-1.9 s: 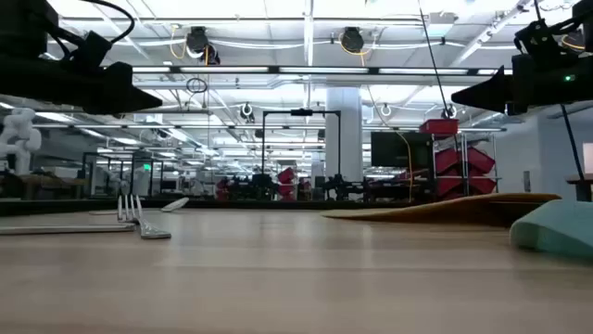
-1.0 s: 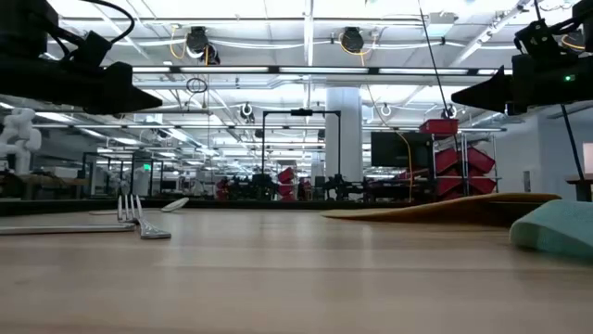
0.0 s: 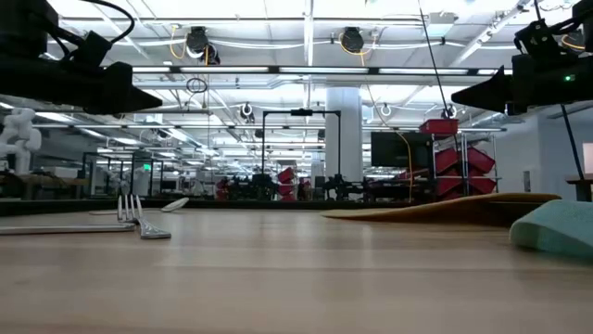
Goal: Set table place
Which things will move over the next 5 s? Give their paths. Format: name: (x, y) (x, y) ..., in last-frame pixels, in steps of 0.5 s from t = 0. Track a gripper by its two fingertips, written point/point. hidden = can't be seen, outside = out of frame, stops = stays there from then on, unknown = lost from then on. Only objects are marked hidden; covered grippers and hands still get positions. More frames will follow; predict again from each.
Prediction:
robot's left gripper: (161, 104)/(163, 104) (161, 104)/(163, 104) (161, 104)/(163, 103) (161, 104)/(163, 104) (161, 104)/(163, 104) (161, 104)/(163, 104) (161, 104)/(163, 104) (161, 103)/(163, 104) (163, 104)/(165, 101) (163, 104)/(165, 102) (173, 31)/(175, 29)
robot's right gripper: (451, 99)/(452, 100) (451, 99)/(452, 100) (451, 99)/(452, 100) (451, 99)/(452, 100) (451, 99)/(452, 100) (451, 99)/(452, 100) (451, 99)/(452, 100) (452, 101)/(455, 100) (449, 89)/(450, 92) (449, 99)/(450, 102) (462, 13)/(463, 17)

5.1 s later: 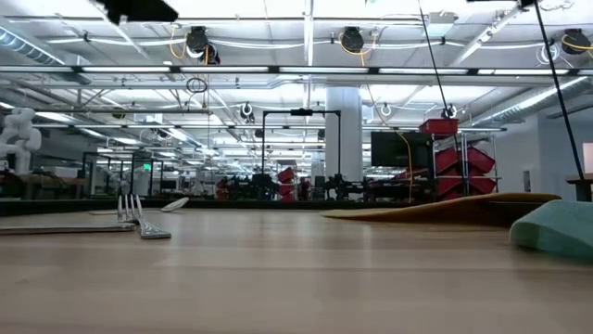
teal cloth napkin: (562, 228) (562, 228) (562, 228) (562, 228) (562, 228) (562, 228) (565, 228) (567, 208) (506, 148) (341, 169) (261, 156)
robot's left gripper: (182, 21)/(184, 19) outside (173, 31)/(173, 25) (157, 42)/(156, 33) (169, 54)/(168, 45) (181, 54)/(180, 43) (190, 55)/(190, 45) (190, 56)/(189, 45) (182, 64)/(181, 56) (175, 90)/(174, 84) (170, 117)/(169, 112)
robot's right gripper: outside/(460, 0) outside (477, 21)/(475, 32) (536, 40)/(523, 61) outside outside outside (573, 133)/(573, 133) (372, 84)/(372, 84) (275, 37)/(275, 37) outside

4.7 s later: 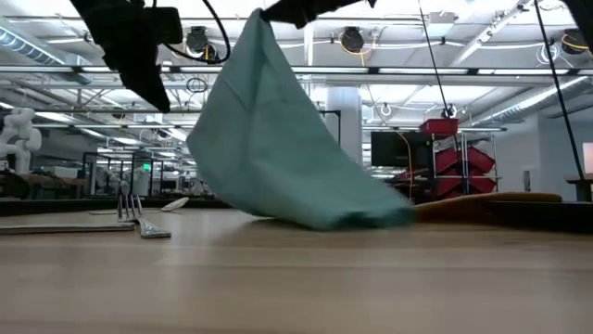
teal cloth napkin: (274, 150) (249, 161) (246, 184) (248, 193) (248, 193) (248, 193) (248, 193) (246, 193) stops
round woven placemat: (454, 210) (454, 210) (454, 210) (454, 210) (454, 210) (453, 210) (445, 209) (400, 195) (384, 186) (363, 234) (341, 271)
robot's left gripper: (168, 112)/(167, 107) (175, 113)/(174, 108) (177, 113)/(176, 108) (179, 113)/(178, 109) (192, 103)/(192, 99) (193, 102)/(193, 98) (193, 102)/(193, 98) (194, 102)/(195, 97) (194, 102)/(194, 98) (193, 103)/(194, 99) (147, 149)/(138, 146)
robot's right gripper: (260, 16)/(260, 16) (244, 16)/(244, 16) (280, 73)/(281, 80) (370, 132)/(364, 138) (450, 173)/(439, 173) (457, 199)/(447, 190) (448, 215)/(443, 205) (399, 188)/(399, 188) (430, 154)/(430, 154) (549, 91)/(517, 106) outside

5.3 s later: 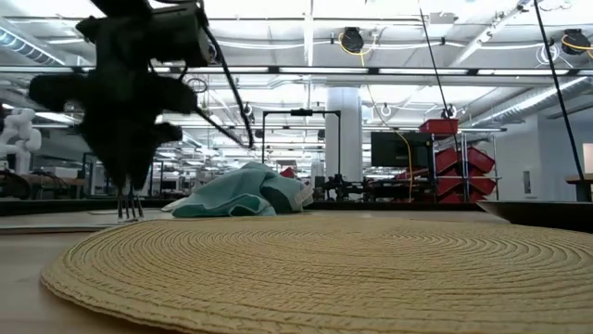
silver fork: (143, 222) (143, 222) (143, 220) (143, 217) (139, 211) (135, 209) (141, 207) stops
robot's left gripper: (133, 192)/(117, 190) (153, 212)/(132, 215) (152, 228)/(129, 232) (145, 232)/(144, 232) (132, 216)/(132, 216) (135, 212)/(134, 213) (132, 175)/(129, 177) (49, 177)/(36, 176) (10, 185)/outside outside (27, 245)/(25, 245)
robot's right gripper: outside outside outside outside outside outside outside (351, 54)/(334, 77) (288, 70)/(277, 92) (244, 70)/(235, 92) (248, 67)/(237, 91)

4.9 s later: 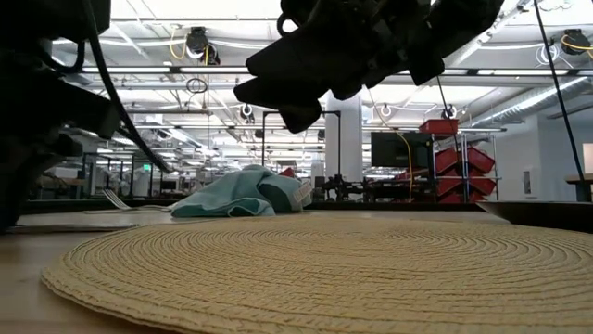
silver table knife: (65, 229) (97, 223) (114, 220) (117, 220) (118, 220) (120, 220) (158, 218) (221, 217) (287, 215) (326, 214) (332, 214)
robot's left gripper: (10, 245)/(1, 248) (91, 222)/(91, 223) (127, 200)/(127, 200) (115, 186)/(115, 186) (118, 195)/(110, 195) (118, 218)/(110, 221) (165, 220)/(164, 220) (217, 224)/(217, 224) (291, 220)/(291, 220) (338, 195)/(338, 195) (298, 114)/(298, 114)
robot's right gripper: (248, 68)/(237, 92) (251, 71)/(239, 95) (265, 92)/(252, 115) (270, 87)/(254, 111) (272, 80)/(255, 106) (278, 48)/(259, 75) outside outside outside outside (387, 82)/(380, 88)

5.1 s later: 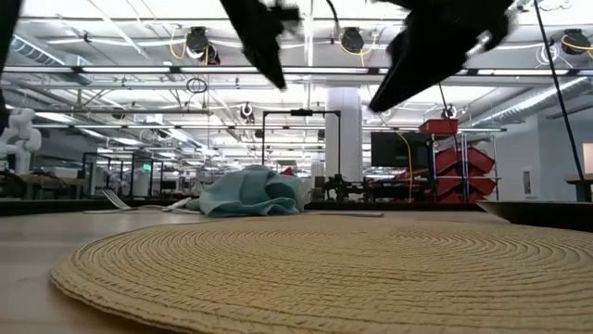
silver table knife: (332, 214) (332, 214) (332, 214) (332, 214) (337, 214) (358, 215) (404, 216) (433, 216) stops
robot's left gripper: (280, 85)/(280, 85) (163, 20)/(163, 20) (139, 13)/(139, 13) (132, 23)/(132, 23) (131, 23)/(131, 23) (131, 23)/(131, 23) (130, 22)/(130, 22) (134, 18)/(134, 18) (141, 15)/(141, 15) (142, 17)/(142, 17) (151, 23)/(151, 23)
robot's right gripper: (375, 110)/(370, 111) (350, 165)/(350, 164) (339, 197)/(340, 195) (339, 213)/(341, 213) (349, 228)/(350, 227) (375, 233)/(375, 233) (420, 228)/(421, 228) (441, 219)/(443, 219) (427, 212)/(435, 211) (444, 160)/(447, 165) (486, 148)/(487, 160)

